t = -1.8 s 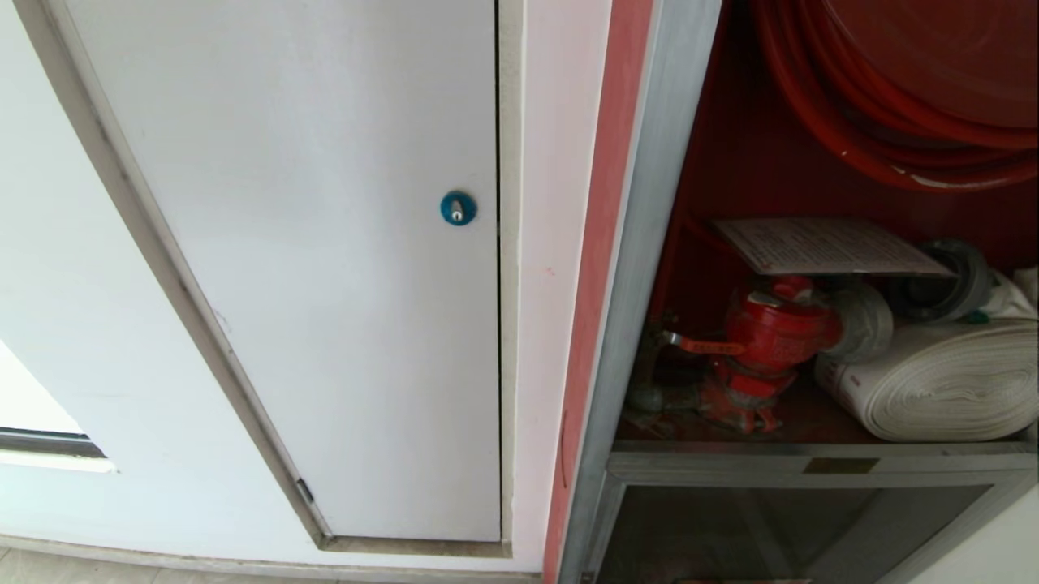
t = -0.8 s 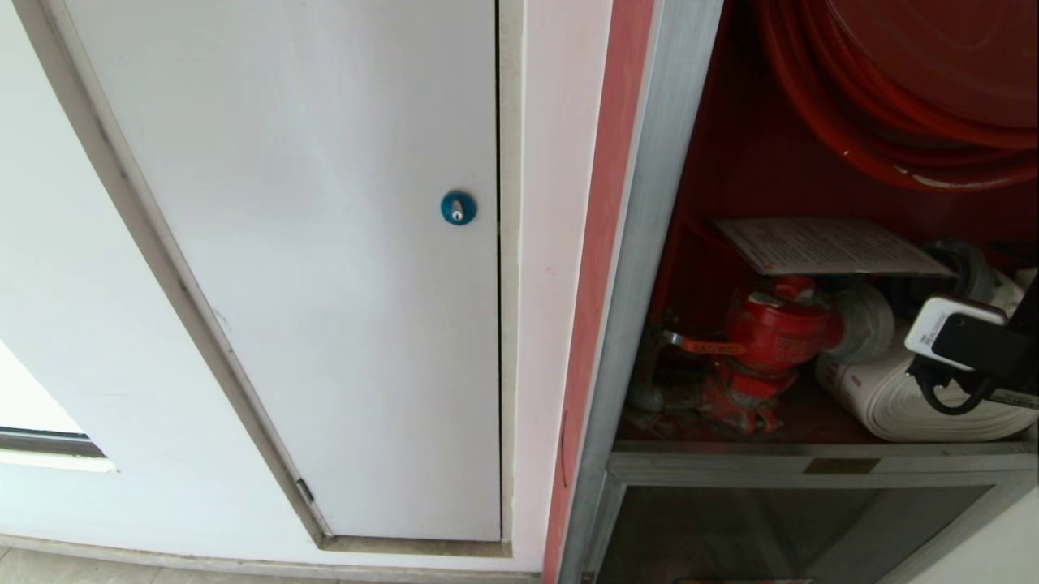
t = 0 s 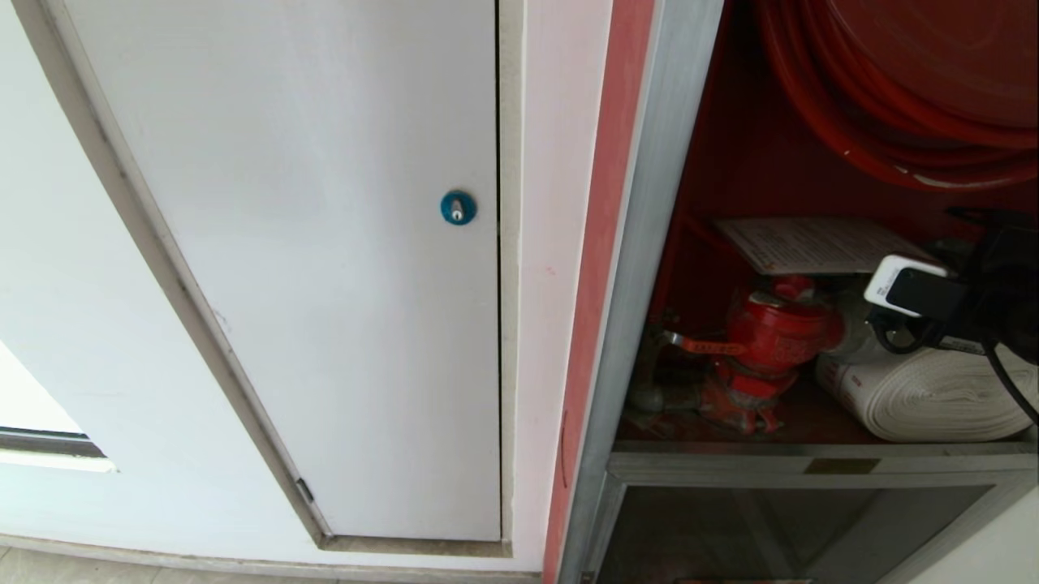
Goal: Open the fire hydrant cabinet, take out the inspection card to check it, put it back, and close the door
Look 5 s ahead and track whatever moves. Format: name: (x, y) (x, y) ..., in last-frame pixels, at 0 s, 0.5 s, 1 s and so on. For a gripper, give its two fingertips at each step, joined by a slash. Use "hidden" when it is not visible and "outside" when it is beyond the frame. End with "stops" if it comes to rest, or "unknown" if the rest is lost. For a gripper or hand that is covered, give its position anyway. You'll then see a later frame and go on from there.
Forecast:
laminated inspection card: (825, 247) (825, 247) (825, 246) (826, 240) (843, 247) (873, 265) (908, 263) (944, 260) (986, 263) (1023, 274) (1035, 323)
right gripper: (946, 211)/(927, 298) (938, 205)/(920, 286) (924, 225)/(917, 271) (915, 247)/(913, 259) (938, 248)/(937, 260) (989, 268)/(987, 279) outside outside outside outside outside

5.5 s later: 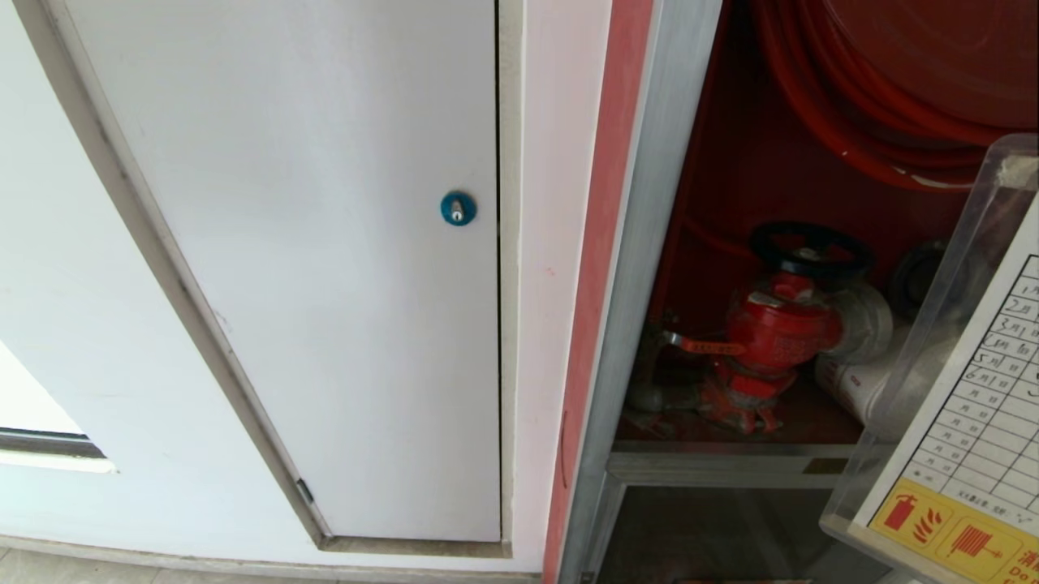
laminated inspection card: (1033, 386) (988, 371) (944, 356) (875, 332) (775, 282) (722, 246) (693, 245) (697, 247) (697, 247) (706, 286) (703, 326)
right gripper: outside outside outside (899, 559)/(909, 550) (776, 482)/(789, 473) (722, 440)/(735, 432) (705, 452)/(718, 444) (712, 485)/(725, 476) (737, 535)/(750, 526) (752, 573)/(765, 570) (755, 582)/(768, 582)

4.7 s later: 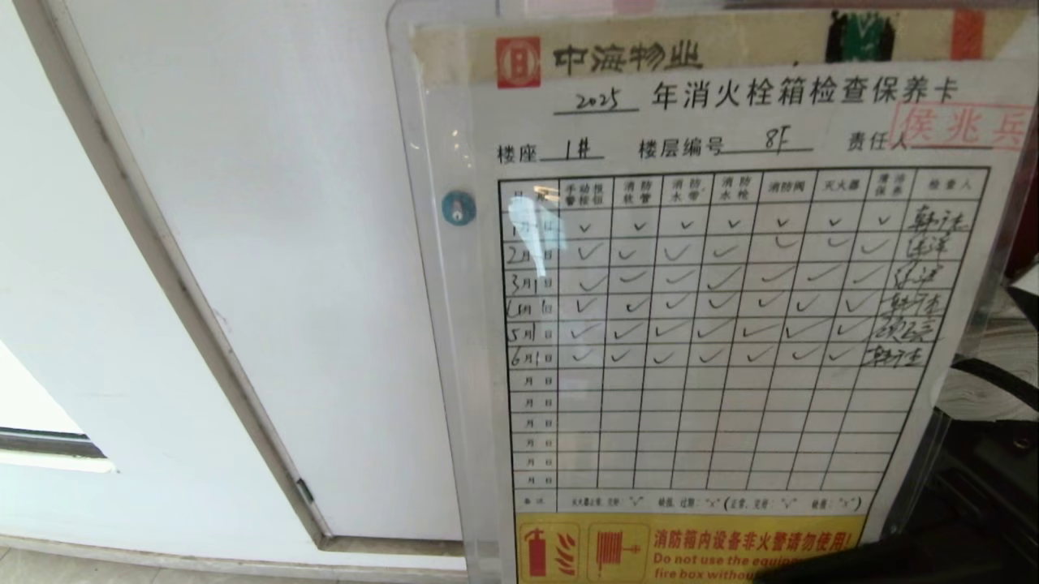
laminated inspection card: (711, 303) (700, 336) (706, 335) (758, 292) (851, 269) (894, 272) (932, 266) (926, 262) (913, 260) (891, 261) (880, 251)
right gripper: (755, 582)/(768, 582) (755, 582)/(768, 582) (757, 581)/(770, 579) (772, 553)/(785, 543) (831, 495)/(843, 487) (884, 451)/(896, 443) (953, 409)/(963, 401) (1007, 351)/(1010, 354) (1032, 307)/(1031, 317) (1013, 284)/(1012, 295) (997, 263)/(996, 275)

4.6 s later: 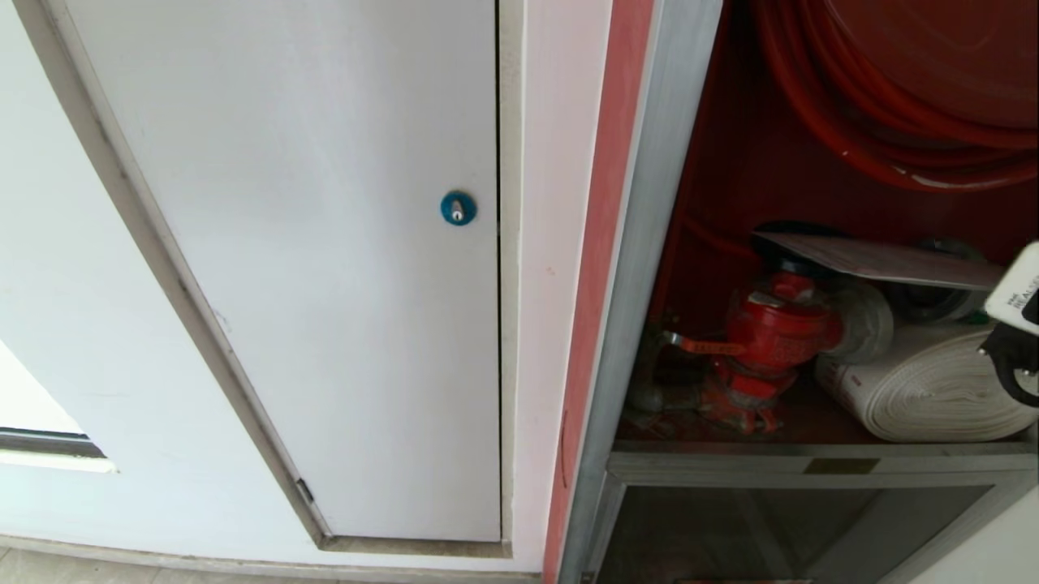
laminated inspection card: (886, 261) (878, 248) (870, 235) (859, 232) (854, 232) (854, 234) (854, 239) (854, 241) (856, 245) (859, 250) (862, 255)
right gripper: (1010, 279)/(1008, 290) (994, 260)/(993, 271) (979, 240)/(977, 251) (948, 238)/(946, 250) (924, 237)/(922, 248) (952, 223)/(934, 271) (967, 222)/(943, 289) (969, 229)/(945, 299) (972, 234)/(947, 306) (976, 238)/(951, 313) (981, 242)/(955, 320)

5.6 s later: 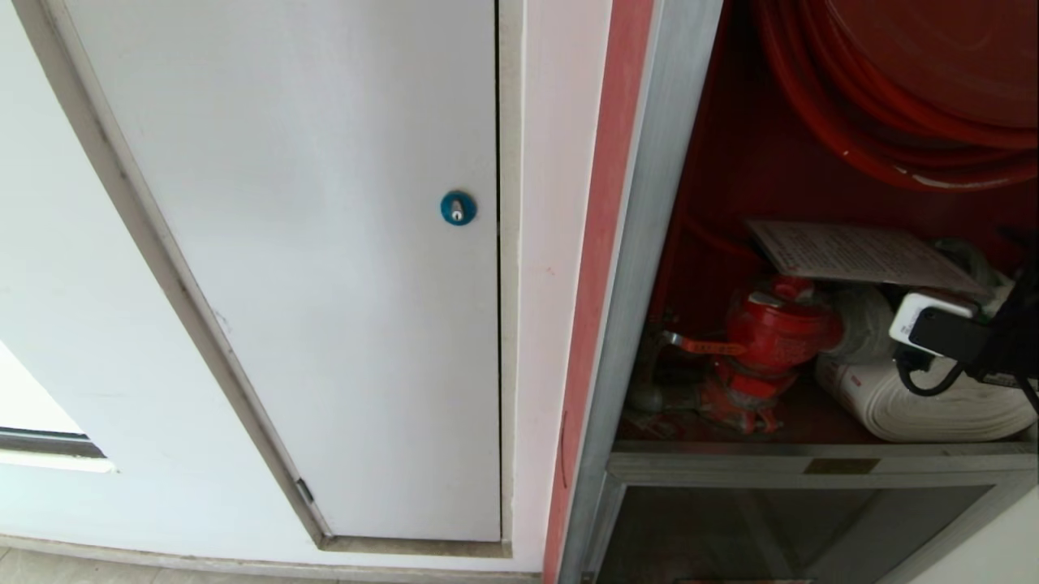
right gripper: (1007, 268)/(977, 344) (1027, 308)/(1016, 382) (1037, 351)/(1037, 424) outside outside outside outside outside outside outside outside

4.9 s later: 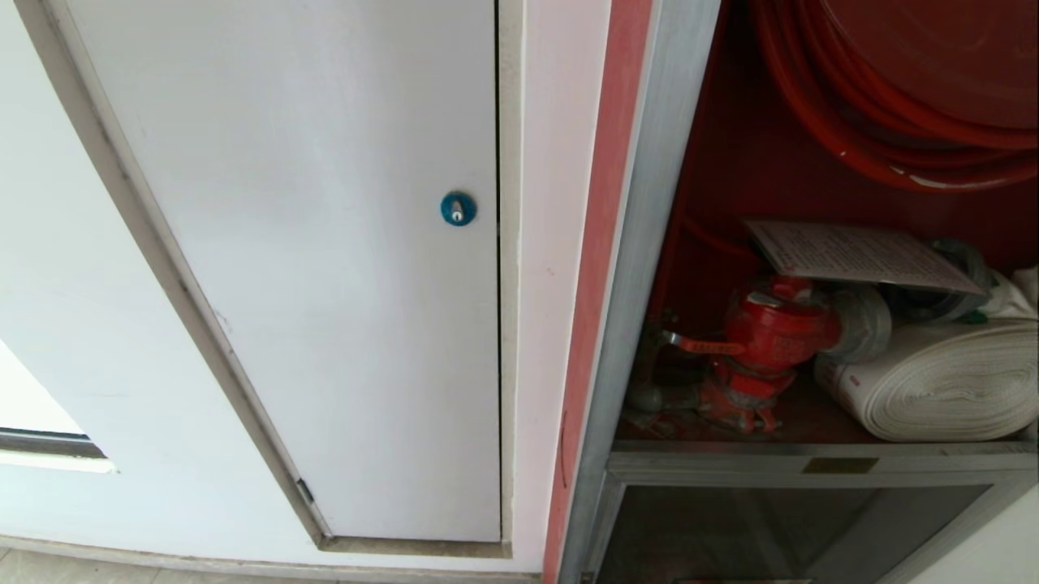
laminated inspection card: (862, 255) (862, 255) (849, 247) (802, 219) (761, 193) (735, 174) (721, 165) stops

